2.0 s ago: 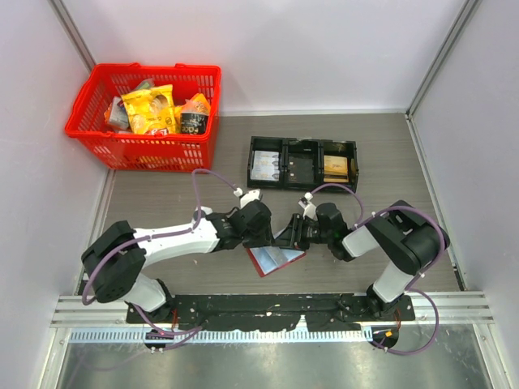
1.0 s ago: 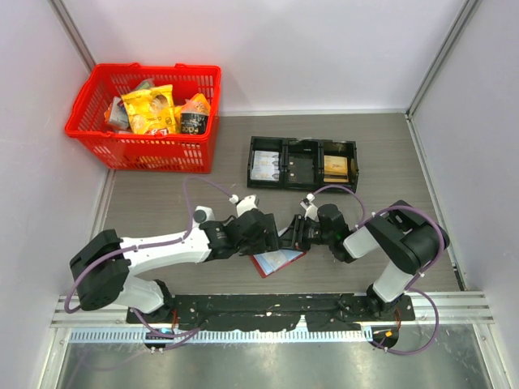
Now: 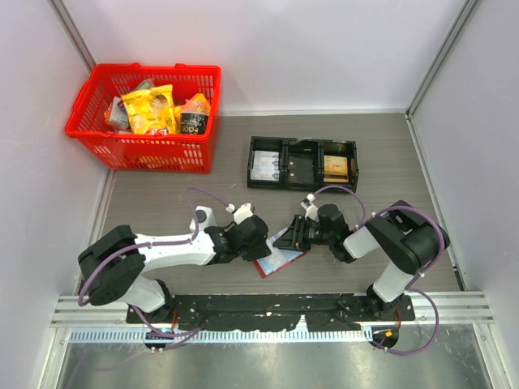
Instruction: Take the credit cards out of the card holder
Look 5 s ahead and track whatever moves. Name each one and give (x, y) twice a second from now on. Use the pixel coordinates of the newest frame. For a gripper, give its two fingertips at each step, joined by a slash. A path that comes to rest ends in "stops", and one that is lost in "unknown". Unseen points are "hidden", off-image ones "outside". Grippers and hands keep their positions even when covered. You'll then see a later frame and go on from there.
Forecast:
red card holder: (277, 252) (277, 252) (277, 252) (277, 252) (277, 252) (277, 252) (279, 252) (282, 252) (285, 251) (287, 251) (289, 250)
white credit card: (274, 255) (274, 255) (274, 255) (274, 255) (273, 255) (272, 254) (275, 254) (278, 253) (280, 251) (284, 249) (289, 246)
robot's right gripper: (274, 244)/(277, 246) (276, 247)/(278, 248) (275, 247)/(278, 248) (275, 248)/(278, 249) (275, 248)/(278, 249) (275, 248)/(277, 249) (274, 247)/(276, 247) (270, 251)/(273, 252) (272, 250)/(274, 251) (279, 246)/(280, 247) (285, 243)/(286, 243)

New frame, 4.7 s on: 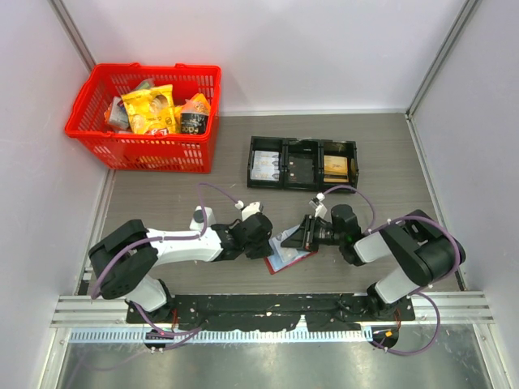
white credit card: (286, 247) (291, 246) (293, 246) (297, 245) (308, 227) (322, 210) (329, 201) (311, 193) (285, 185) (267, 167) (267, 167)
robot's left gripper: (271, 252)/(271, 252) (272, 252)/(272, 252) (274, 251)/(277, 251) (283, 250)/(283, 250) (280, 246)/(287, 246) (297, 216)/(314, 214) (320, 212)/(326, 211) (312, 208)/(312, 208) (280, 190)/(280, 190) (259, 172)/(259, 172) (262, 175)/(262, 175)
robot's right gripper: (282, 244)/(283, 245) (288, 243)/(289, 243) (291, 245)/(292, 246) (296, 243)/(296, 243) (310, 226)/(310, 226) (326, 202)/(326, 203) (329, 200)/(329, 201) (328, 204)/(329, 206) (330, 211)/(342, 213) (329, 217)/(344, 217) (329, 218)/(343, 218)

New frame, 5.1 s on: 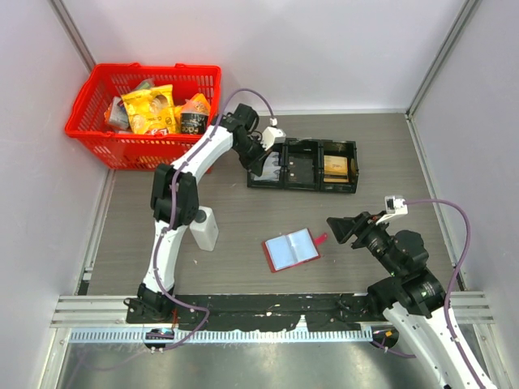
red card holder: (291, 250) (291, 250) (291, 250) (291, 250) (291, 250) (289, 250) (287, 250) (295, 245) (304, 241) (301, 242) (294, 245)
robot's left gripper: (262, 175)/(262, 175) (259, 171)/(262, 175) (254, 138)/(268, 153) (215, 128)/(243, 135) (154, 207)/(185, 201) (134, 232)/(166, 224) (131, 239)/(164, 232) (164, 209)/(193, 207) (210, 194)/(231, 195) (242, 196)/(266, 197) (249, 208)/(270, 208)
robot's right gripper: (328, 218)/(343, 218) (328, 219)/(342, 218) (322, 221)/(338, 221) (310, 228)/(328, 230) (284, 248)/(304, 241) (276, 259)/(292, 251) (273, 257)/(287, 250) (295, 237)/(298, 237) (316, 235)/(329, 238) (295, 237)/(313, 236) (280, 247)/(297, 243)

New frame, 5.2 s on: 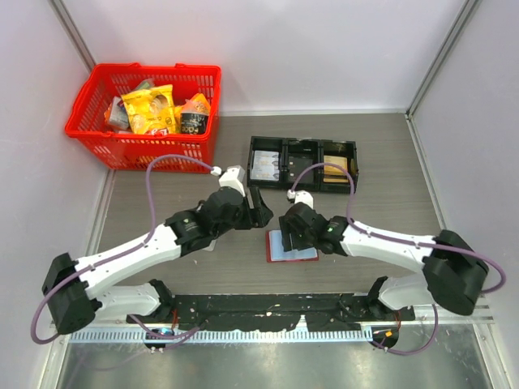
robot's left gripper: (253, 214)/(272, 213) (266, 231)/(271, 231) (267, 240)/(268, 240) (272, 240)/(272, 240) (272, 240)/(272, 240) (273, 242)/(280, 241) (271, 245)/(277, 243) (275, 239)/(287, 236) (278, 237)/(289, 235) (266, 237)/(282, 236) (261, 237)/(281, 237)
robot's right gripper: (284, 243)/(302, 238) (292, 243)/(311, 240) (283, 246)/(301, 244) (278, 249)/(298, 246) (287, 246)/(309, 244) (295, 246)/(315, 246) (285, 240)/(303, 238) (313, 224)/(330, 228) (312, 234)/(320, 236) (305, 233)/(312, 235) (303, 233)/(310, 235)

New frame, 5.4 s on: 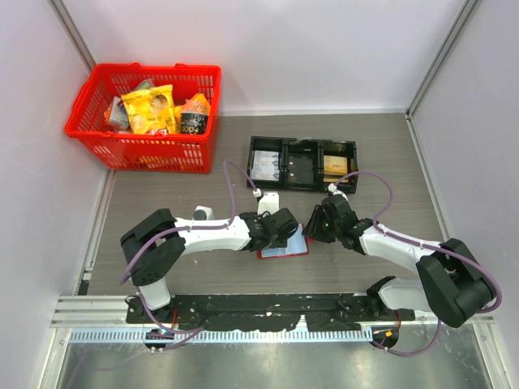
red card holder: (282, 241) (284, 242) (285, 242) (286, 244) (287, 245) (293, 244) stops
robot's left gripper: (261, 238)/(280, 238) (265, 238)/(283, 239) (273, 240)/(291, 242) (284, 241)/(302, 242) (294, 240)/(311, 240) (313, 232)/(330, 233) (286, 209)/(308, 207) (276, 223)/(288, 222) (275, 237)/(279, 237) (274, 243)/(276, 243) (274, 244)/(275, 244)
robot's right gripper: (303, 233)/(310, 235) (302, 233)/(309, 235) (300, 233)/(307, 235) (298, 233)/(306, 236) (310, 230)/(323, 235) (327, 218)/(339, 225) (313, 223)/(323, 227) (294, 232)/(300, 235) (290, 238)/(296, 241) stops

